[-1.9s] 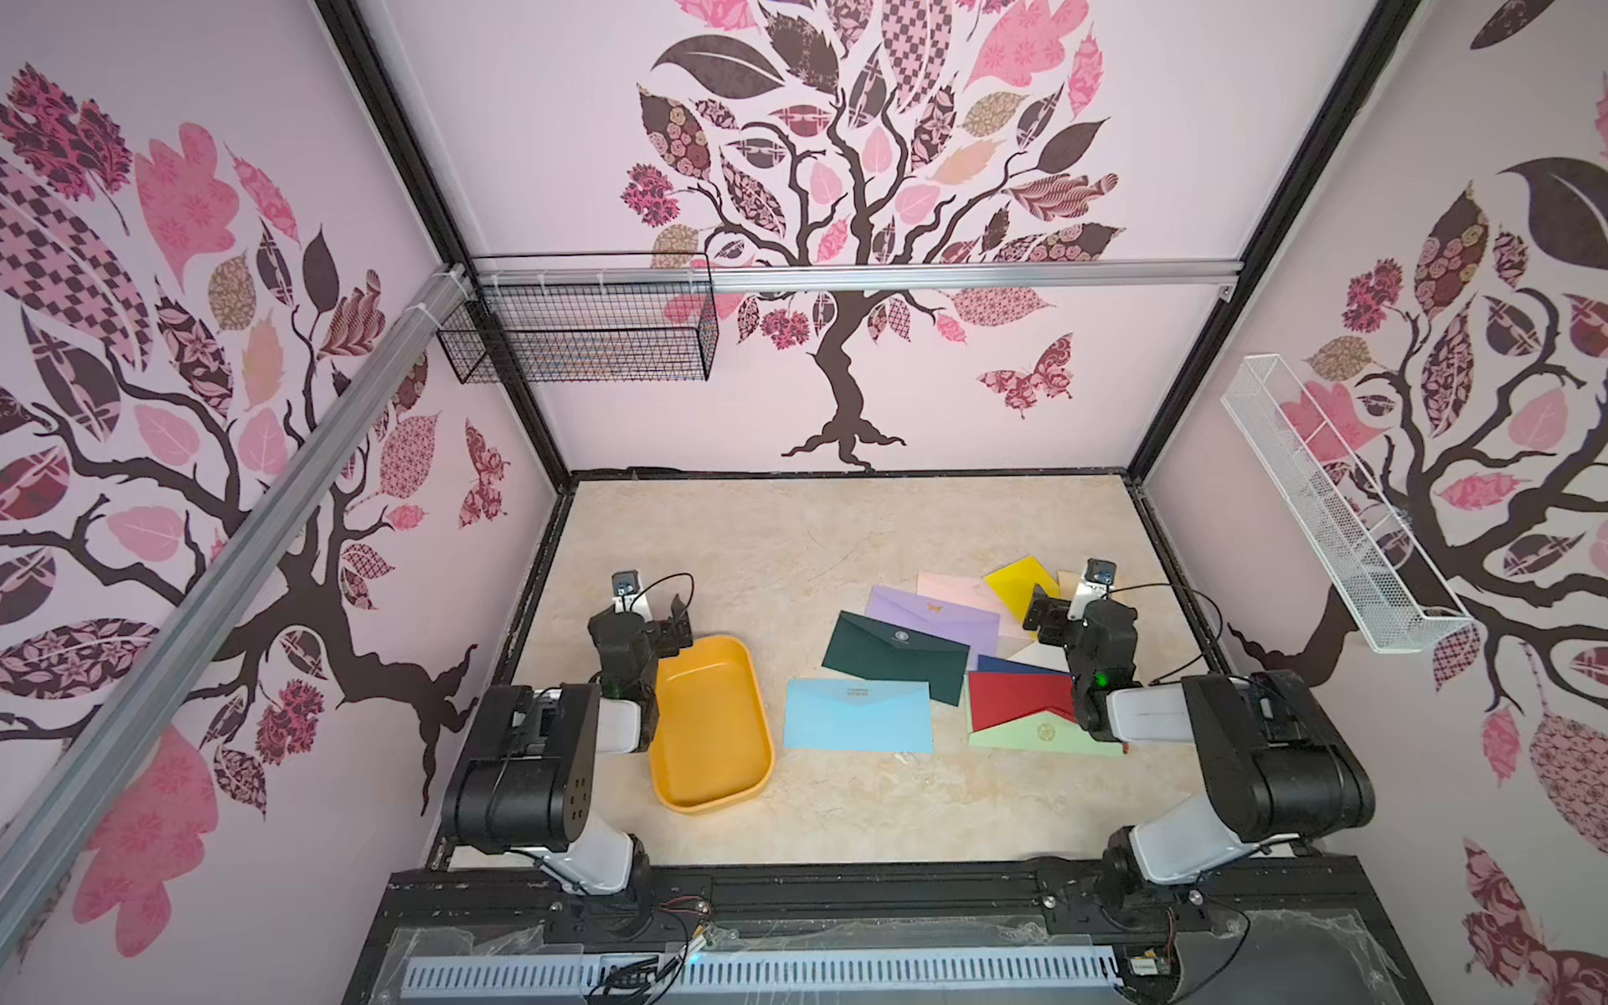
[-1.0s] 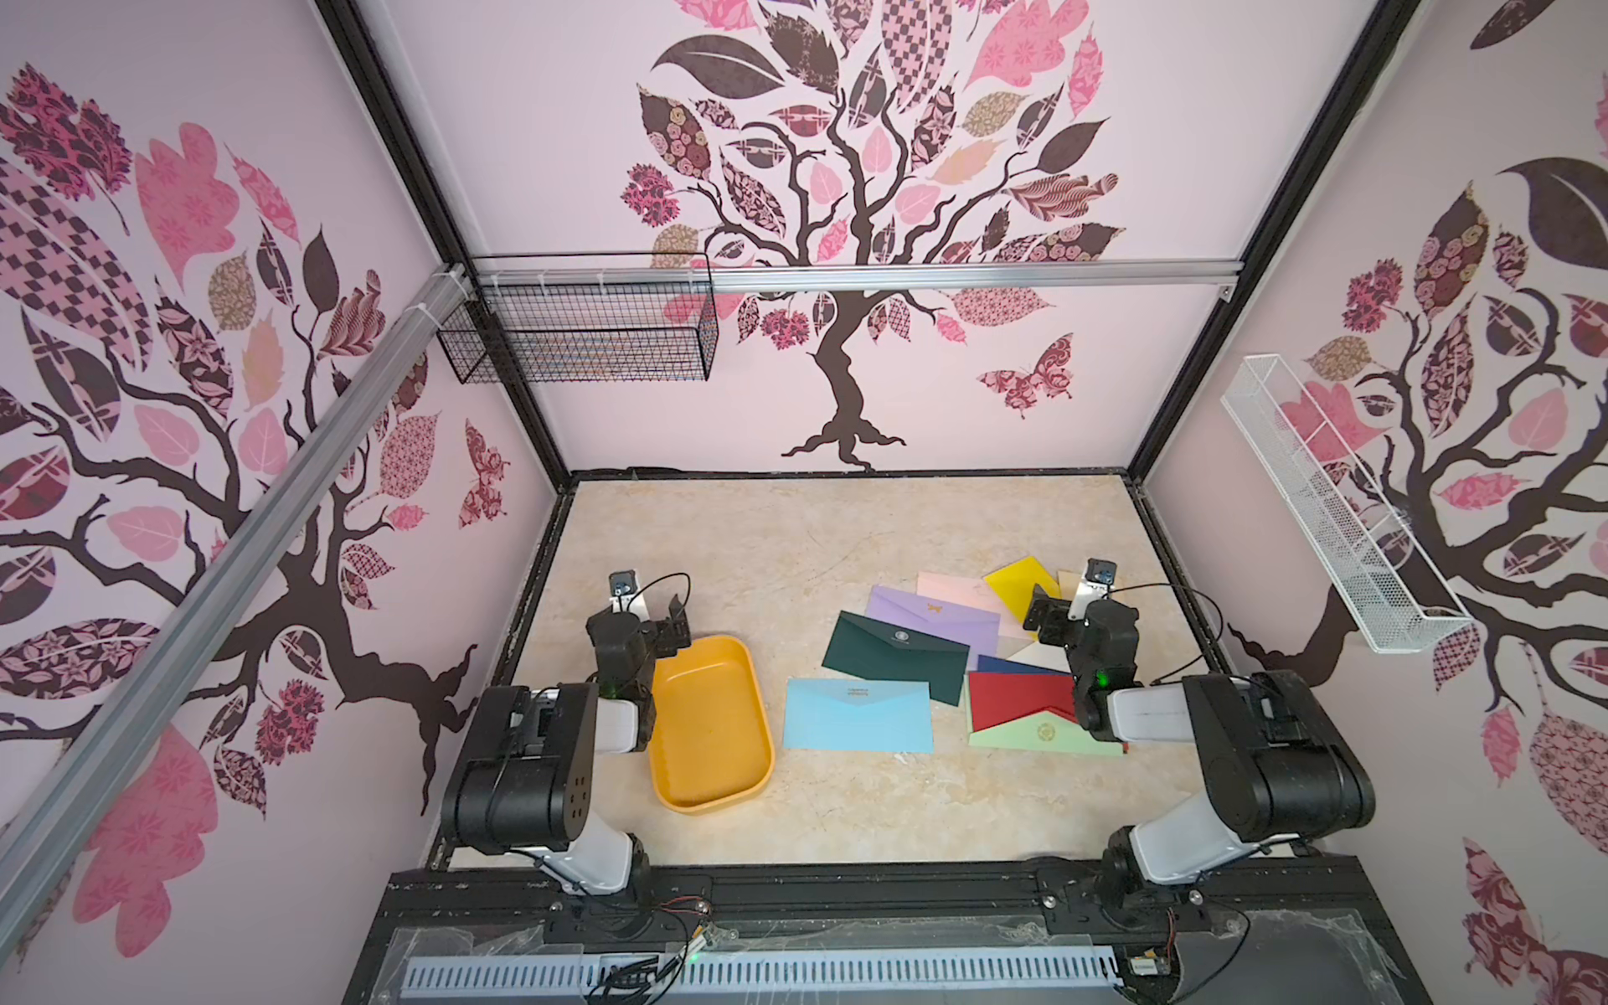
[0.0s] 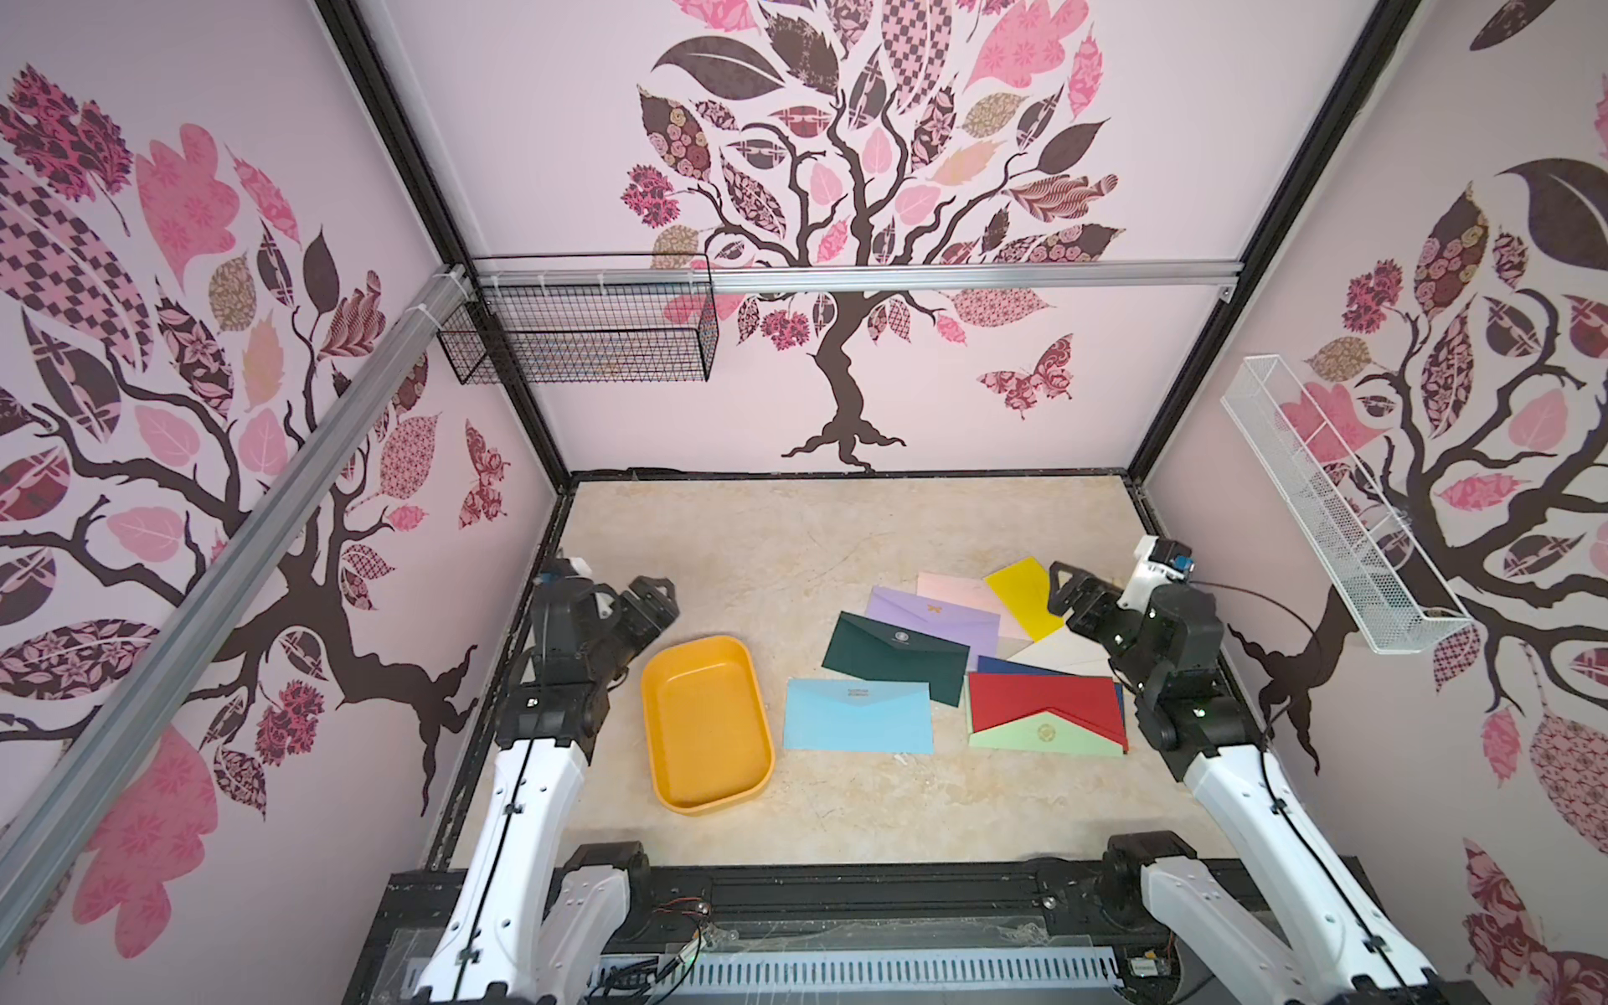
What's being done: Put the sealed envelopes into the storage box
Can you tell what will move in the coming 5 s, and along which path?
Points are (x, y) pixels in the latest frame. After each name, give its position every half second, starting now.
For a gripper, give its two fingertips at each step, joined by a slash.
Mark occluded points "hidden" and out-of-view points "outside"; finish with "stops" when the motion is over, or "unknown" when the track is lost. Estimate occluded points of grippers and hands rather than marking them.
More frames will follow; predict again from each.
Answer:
yellow storage box: (706, 721) (706, 721) (706, 707) (715, 636) (759, 573) (766, 595) stops
robot's left gripper: (633, 619)/(671, 583) (724, 693)/(769, 682) (754, 695)/(761, 695) (762, 612)/(766, 613) (806, 592)/(809, 595) (788, 618)/(789, 623) (783, 638)/(784, 642) (769, 588)/(777, 606) (778, 642)/(784, 643) (817, 699)/(820, 699) (831, 698)/(834, 698)
robot's right gripper: (1052, 565)/(1099, 587) (1027, 652)/(1069, 668) (1025, 658)/(1068, 674) (1025, 658)/(1067, 674) (1023, 659)/(1065, 676) (1019, 661)/(1062, 678) (1019, 661)/(1062, 678) (1015, 663)/(1057, 681) (964, 671)/(998, 685) (939, 690)/(974, 703) (924, 701)/(957, 714)

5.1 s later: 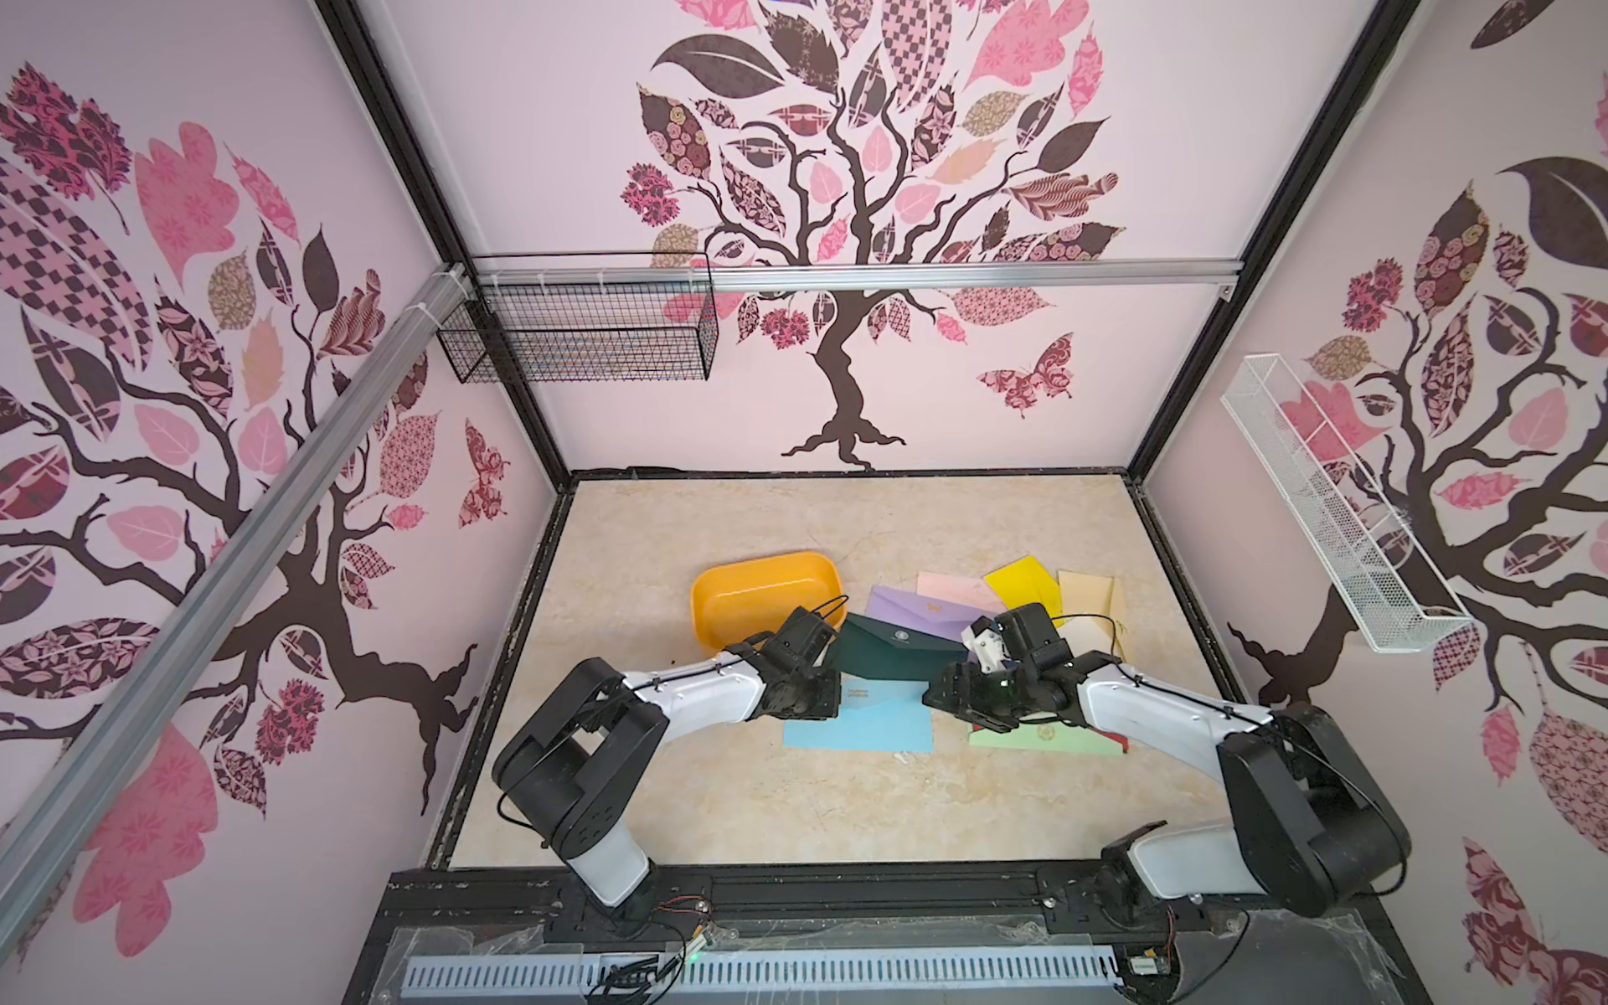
robot's left gripper: (830, 702)/(833, 702) (835, 697)/(838, 697) (837, 696)/(840, 696) (839, 696)/(842, 696) (839, 696)/(842, 696) (840, 696)/(843, 696) (841, 695)/(843, 695) (843, 694)/(846, 694) (831, 705)/(840, 706) (794, 620)/(830, 647) (815, 677)/(831, 720)
robot's right gripper: (923, 701)/(955, 714) (912, 693)/(941, 706) (909, 682)/(935, 699) (905, 672)/(930, 688) (915, 669)/(947, 681) (908, 663)/(938, 674) (905, 657)/(932, 673) (897, 663)/(913, 674) (913, 681)/(913, 681) (912, 660)/(912, 659) (897, 703)/(897, 702)

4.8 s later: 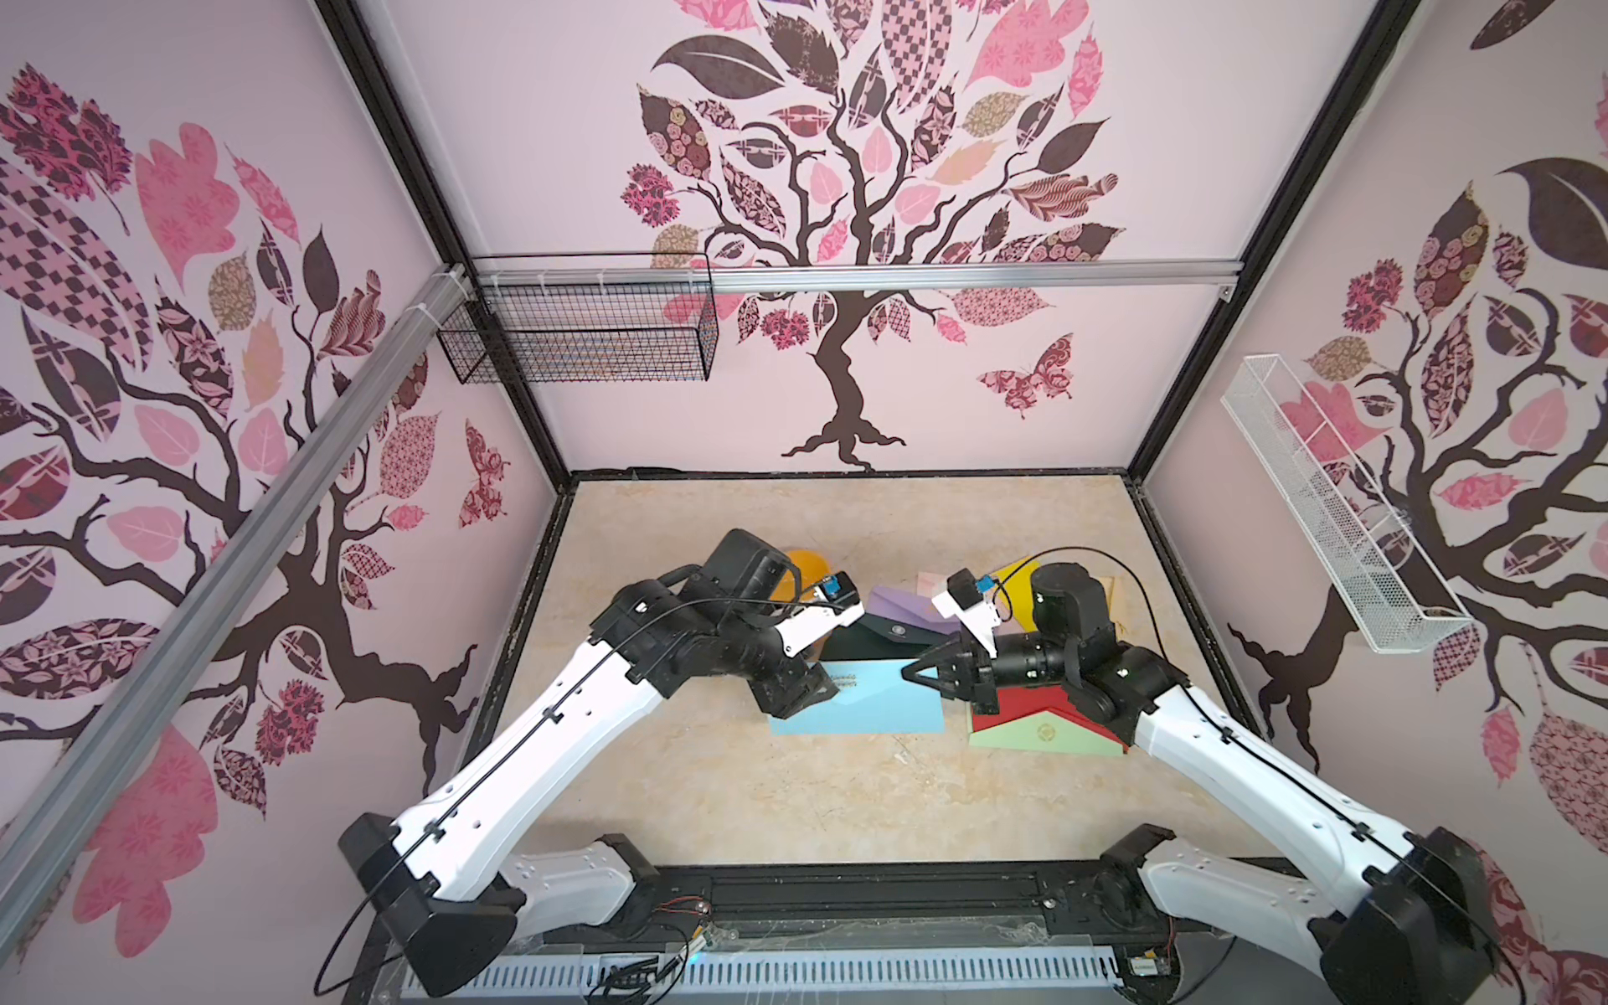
light blue envelope: (857, 696) (844, 736) (841, 733) (822, 702) (771, 613) (769, 590) stops
robot's left gripper: (810, 654)/(832, 694) (816, 701)/(825, 730) (838, 711)/(841, 721) (820, 703)/(821, 705) (772, 600)/(772, 602) (770, 574)/(770, 575) (763, 580)/(764, 581) (765, 590)/(765, 591) (765, 582)/(766, 586) (749, 554)/(761, 580) (733, 491)/(754, 520)
robot's right gripper: (902, 675)/(902, 674) (899, 707)/(899, 706) (900, 711)/(900, 710) (901, 711)/(906, 667) (919, 732)/(939, 708) stops

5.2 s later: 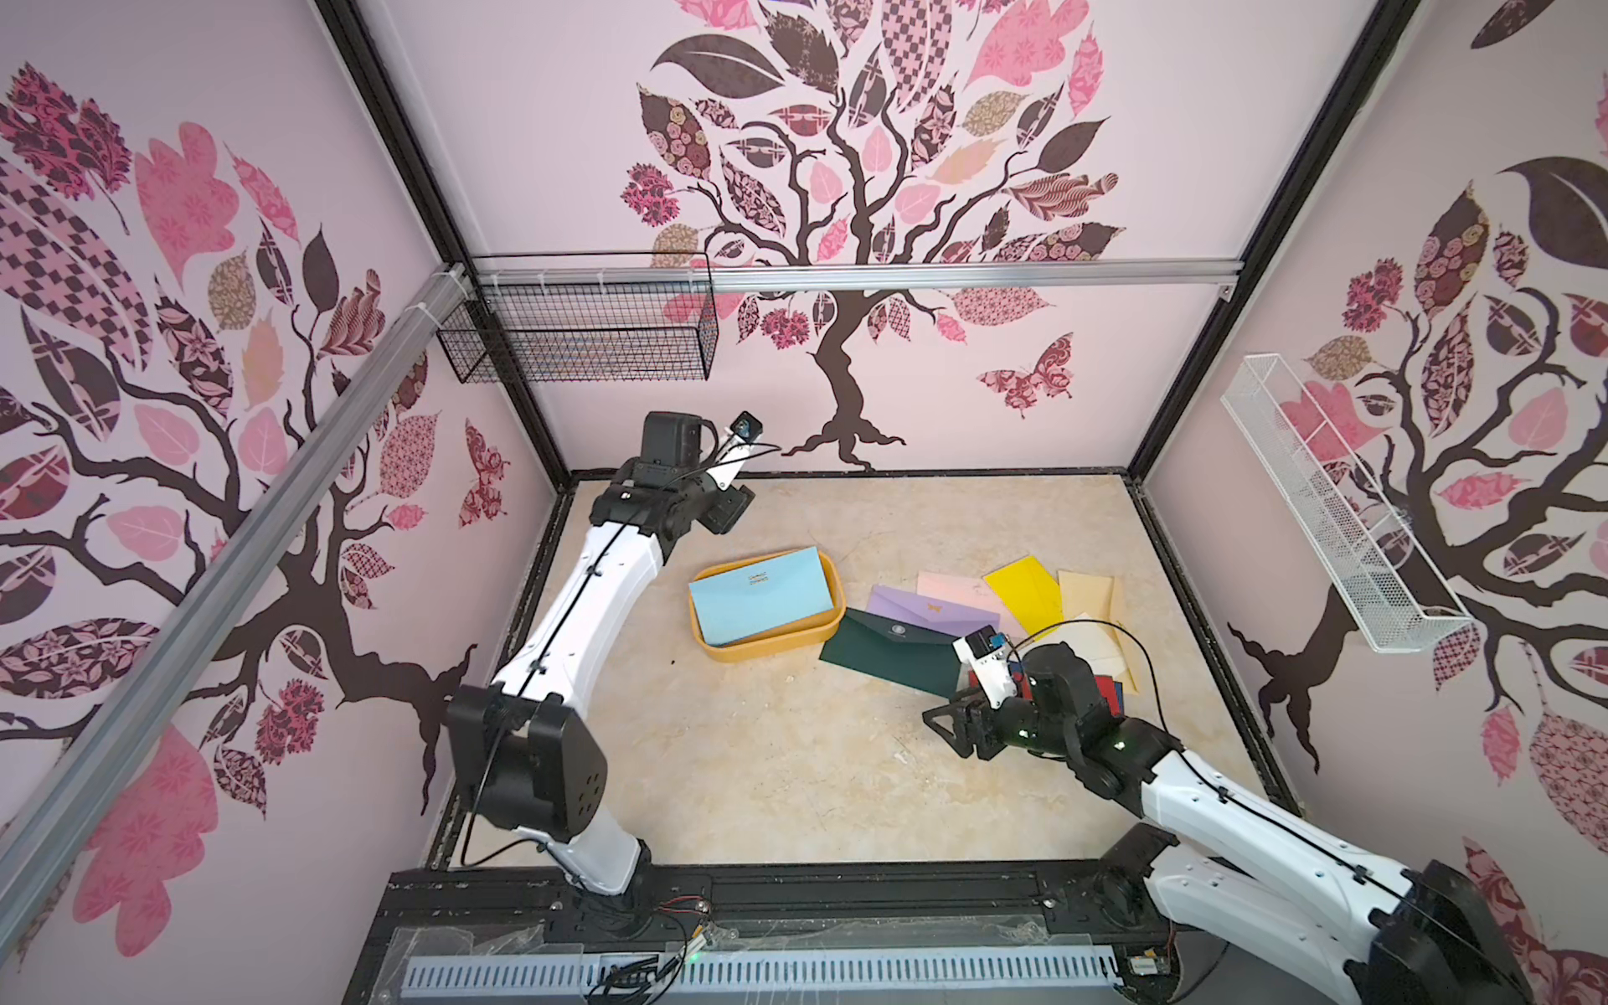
dark green envelope: (892, 653) (892, 653) (892, 653) (892, 656) (889, 675) (891, 702) (897, 723) (900, 739) stops
lavender envelope: (932, 623) (932, 623) (932, 626) (932, 630) (931, 642) (929, 664) (924, 679) (918, 691) stops
robot's left gripper: (706, 464)/(742, 491) (693, 580)/(729, 576) (727, 684)/(759, 674) (728, 686)/(762, 676) (737, 693)/(771, 680) (757, 701)/(787, 686) (827, 715)/(828, 714) (845, 744)/(847, 743) (816, 746)/(818, 746) (826, 740)/(827, 740) (859, 714)/(861, 714)
robot's right gripper: (923, 717)/(949, 701) (911, 648)/(946, 640) (881, 624)/(911, 618) (879, 617)/(897, 615) (886, 637)/(900, 635) (888, 690)/(900, 685) (887, 713)/(905, 706) (948, 715)/(976, 717) (946, 727)/(976, 730) (937, 722)/(964, 725) (944, 729)/(976, 734)

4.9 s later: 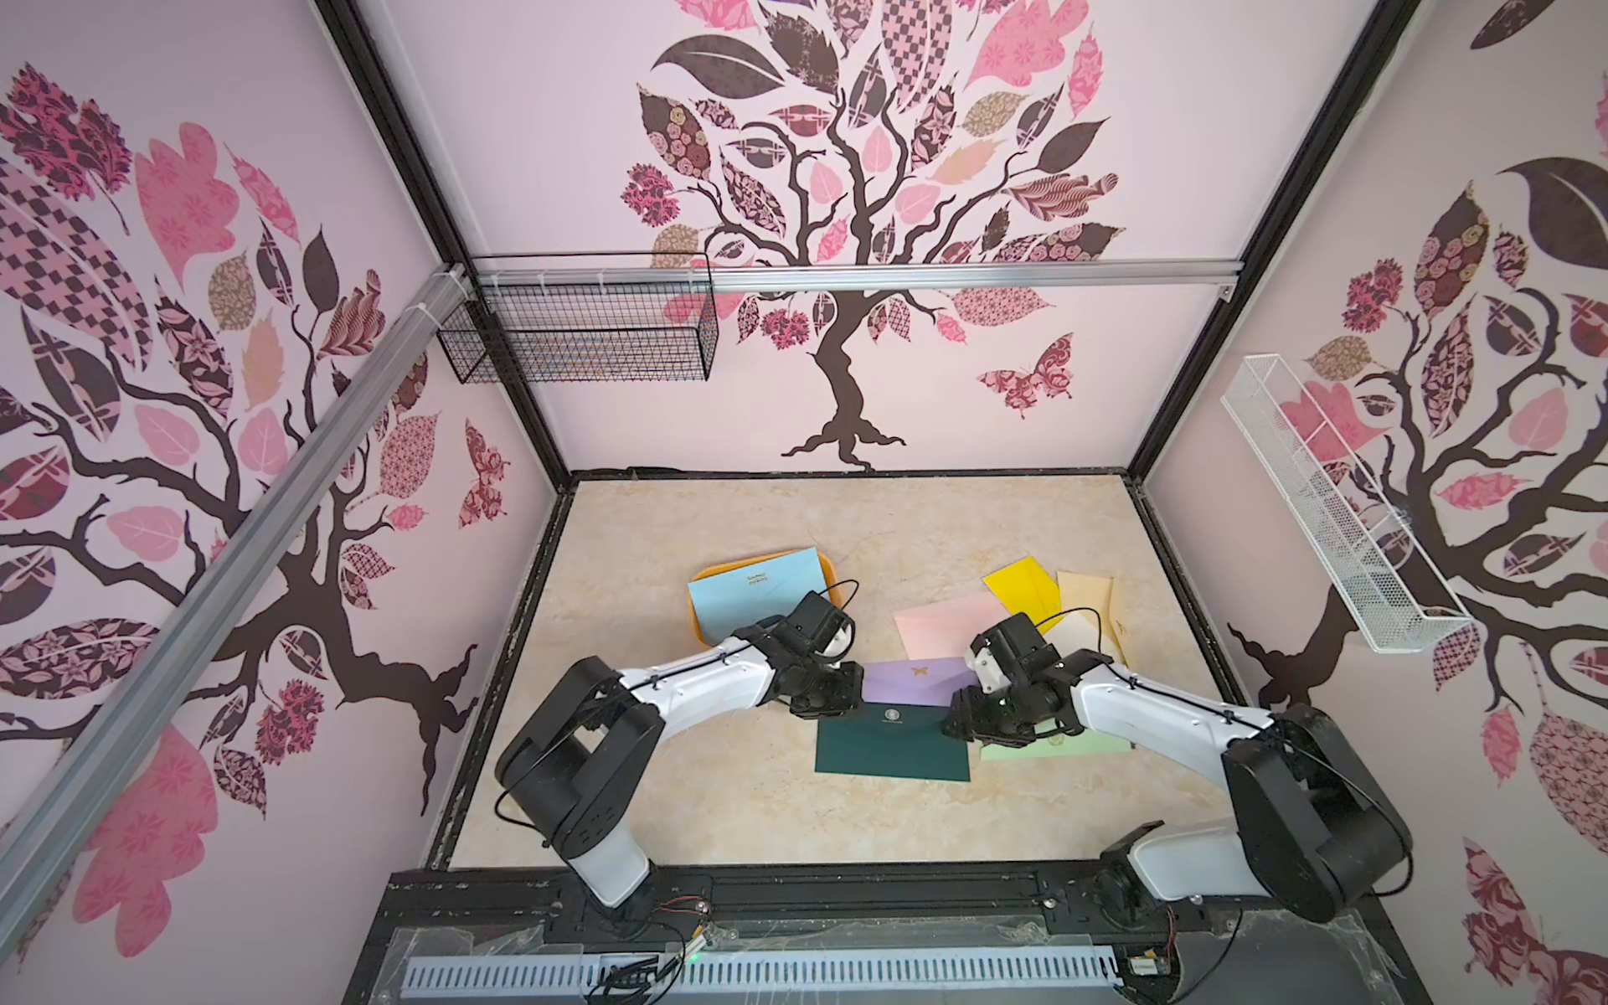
robot's left gripper: (861, 708)/(862, 708) (855, 721)/(857, 721) (849, 725)/(851, 725) (838, 728)/(839, 728) (833, 728)/(835, 728) (834, 728)/(835, 728) (834, 729)/(835, 729) (835, 729)/(836, 729) (839, 727)/(840, 727) (841, 726)/(842, 726) (816, 712)/(823, 713)
robot's right gripper: (944, 729)/(976, 734) (943, 729)/(976, 734) (933, 719)/(966, 726) (930, 709)/(963, 714) (915, 695)/(948, 697) (914, 696)/(947, 698) (913, 700)/(945, 703) (910, 698)/(941, 703) (893, 691)/(918, 696) (905, 705)/(917, 709) (919, 698)/(920, 698)

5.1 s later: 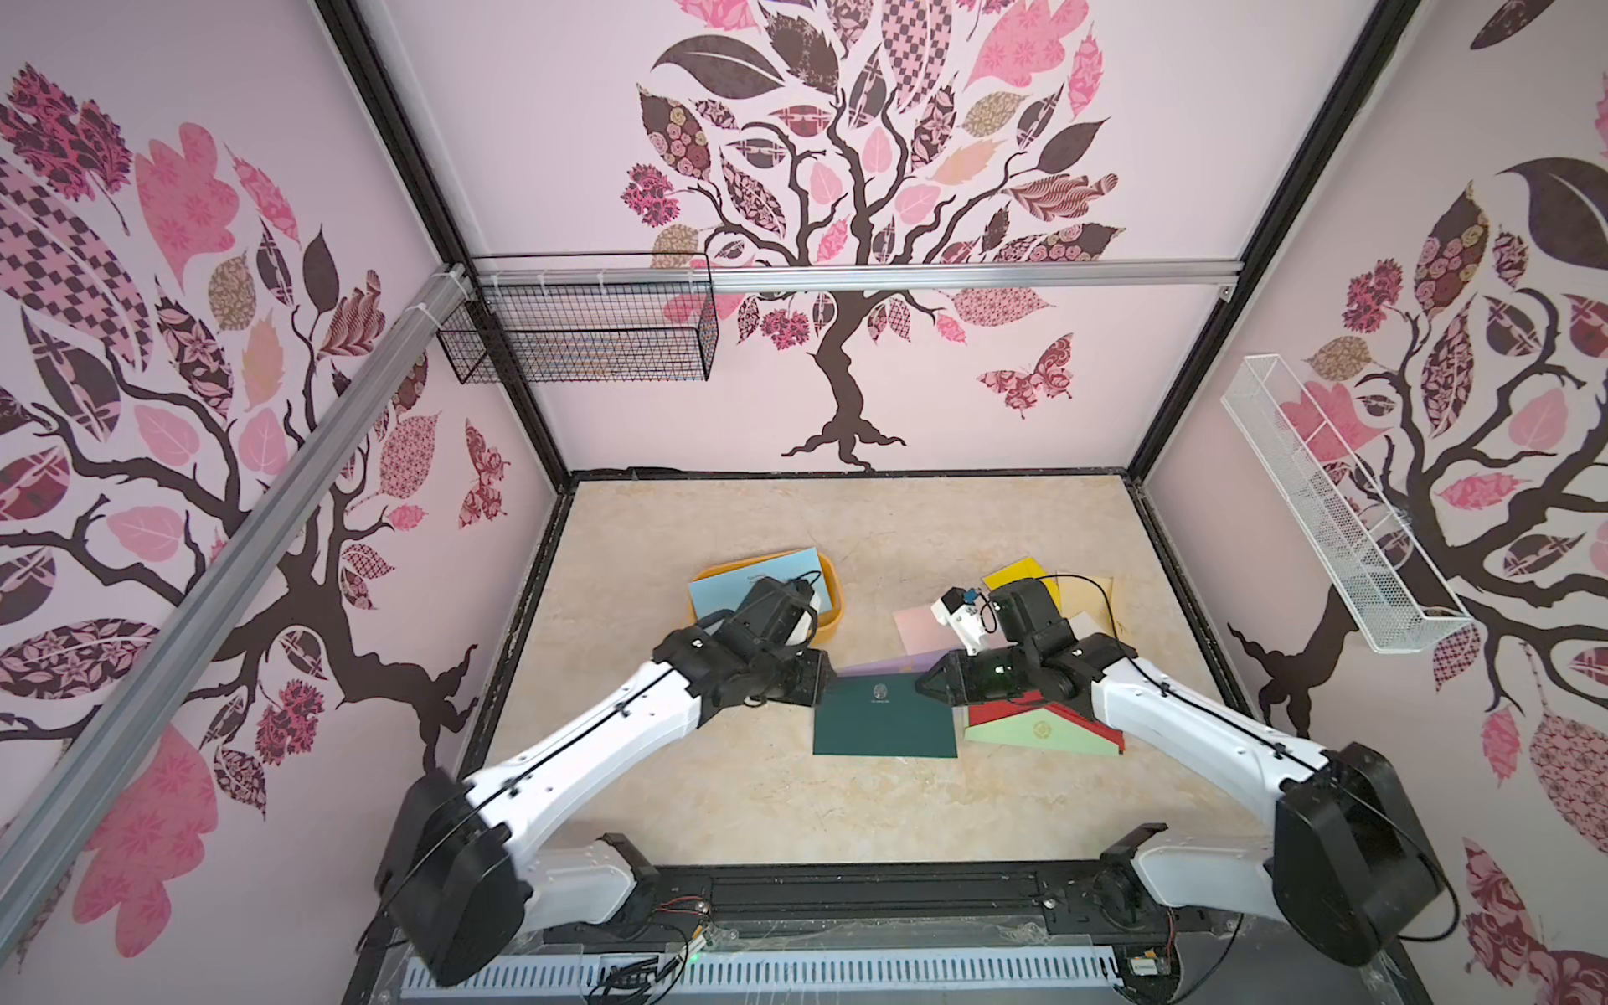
dark green envelope: (884, 714) (842, 719) (842, 724) (844, 716) (771, 631) (766, 578) (766, 584) (766, 599) stops
robot's left gripper: (809, 673)/(835, 677) (786, 618)/(820, 669) (820, 669)/(834, 704) (840, 694)/(841, 695) (774, 620)/(775, 622) (766, 563)/(766, 564) (767, 571)/(767, 572) (766, 586)/(767, 587) (762, 572)/(768, 586) (738, 522)/(750, 539) (671, 480)/(709, 484)
robot's right gripper: (916, 687)/(917, 687) (881, 685)/(882, 684) (891, 696)/(890, 695) (891, 700)/(890, 691) (901, 687)/(922, 658) (903, 703)/(925, 678) (902, 705)/(923, 681) (901, 708)/(923, 685) (899, 712)/(921, 689) (899, 711)/(921, 689) (896, 666)/(928, 657)

